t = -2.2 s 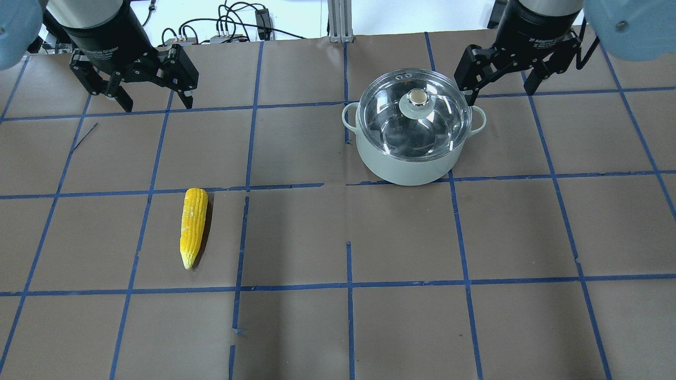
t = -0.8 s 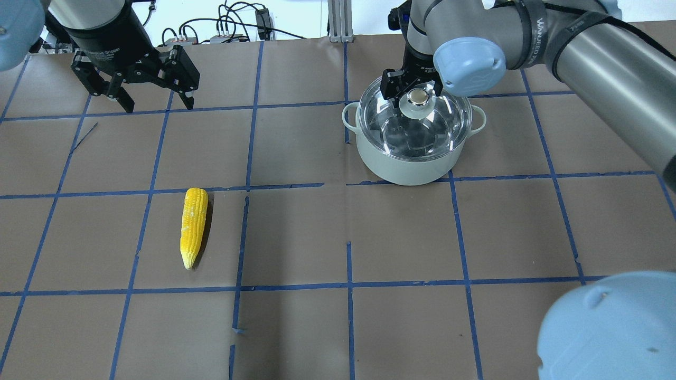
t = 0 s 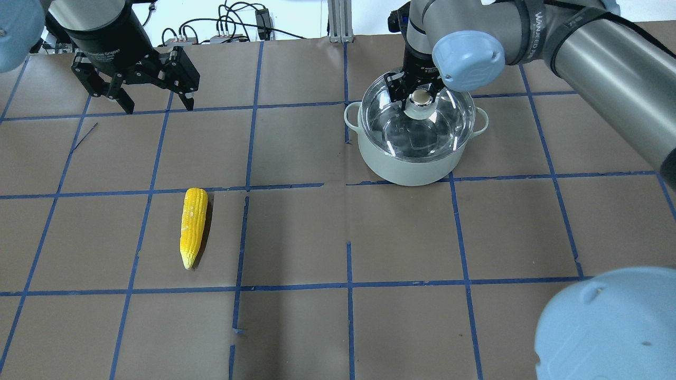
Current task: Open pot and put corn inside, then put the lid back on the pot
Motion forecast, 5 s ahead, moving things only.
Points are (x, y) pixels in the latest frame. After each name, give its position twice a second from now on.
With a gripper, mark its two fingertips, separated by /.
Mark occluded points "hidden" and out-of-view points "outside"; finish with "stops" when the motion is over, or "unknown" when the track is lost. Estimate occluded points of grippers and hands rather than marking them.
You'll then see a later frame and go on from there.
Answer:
glass pot lid: (416, 114) (418, 109) (450, 117) (485, 127) (503, 144) (505, 155) (505, 156) (508, 155) (512, 155) (516, 160) (521, 163)
yellow corn cob: (193, 227) (193, 227) (193, 227) (193, 227) (193, 227) (193, 228) (195, 229) (241, 187) (308, 137) (365, 116) (392, 111)
robot's left gripper: (135, 110)/(190, 107) (135, 110)/(190, 107) (140, 121)/(193, 120) (156, 151)/(202, 149) (165, 188)/(205, 185) (178, 210)/(214, 209) (190, 212)/(209, 212) (233, 170)/(243, 170) (305, 115)/(315, 114) (372, 94)/(383, 93) (388, 92)/(399, 91)
robot's right gripper: (402, 109)/(427, 103) (406, 102)/(429, 96) (428, 82)/(455, 76) (473, 109)/(502, 103) (491, 133)/(521, 128) (492, 143)/(522, 138) (492, 143)/(522, 138) (495, 142)/(525, 138) (499, 143)/(530, 139) (502, 148)/(532, 144) (507, 151)/(538, 147)

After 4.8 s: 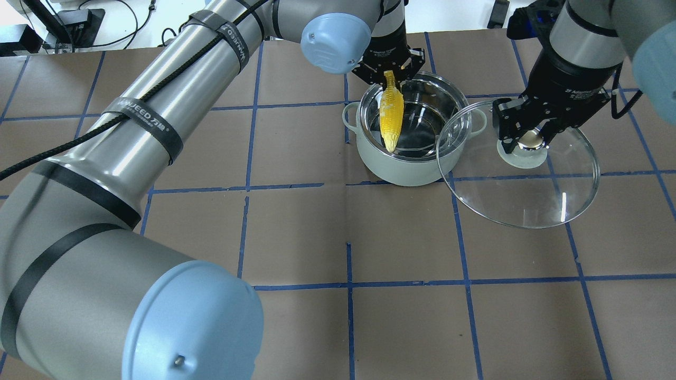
glass pot lid: (519, 163) (522, 163) (517, 165) (481, 138) (445, 111) (418, 95) (412, 101) (414, 107) (416, 114) stops
yellow corn cob: (391, 111) (394, 112) (394, 113) (404, 118) (415, 123) (421, 126) stops
robot's left gripper: (385, 90)/(396, 89) (388, 90)/(398, 89) (371, 81)/(403, 78) (338, 71)/(380, 68) (265, 75)/(309, 73) (180, 100)/(230, 95) (153, 103)/(206, 101) stops
robot's right gripper: (504, 151)/(535, 147) (509, 151)/(540, 147) (506, 154)/(536, 151) (495, 139)/(525, 135) (438, 97)/(464, 92) (404, 85)/(426, 79) (402, 98)/(423, 92) (403, 99)/(425, 93) (406, 111)/(427, 105) stops

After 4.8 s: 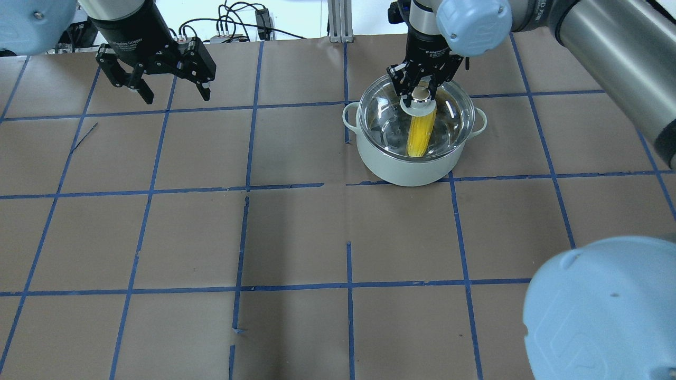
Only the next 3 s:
robot's right gripper: (406, 107)/(427, 101) (406, 108)/(427, 102) (404, 102)/(427, 96) (397, 98)/(437, 88) (413, 93)/(459, 82) (431, 107)/(481, 94) (433, 126)/(484, 113)

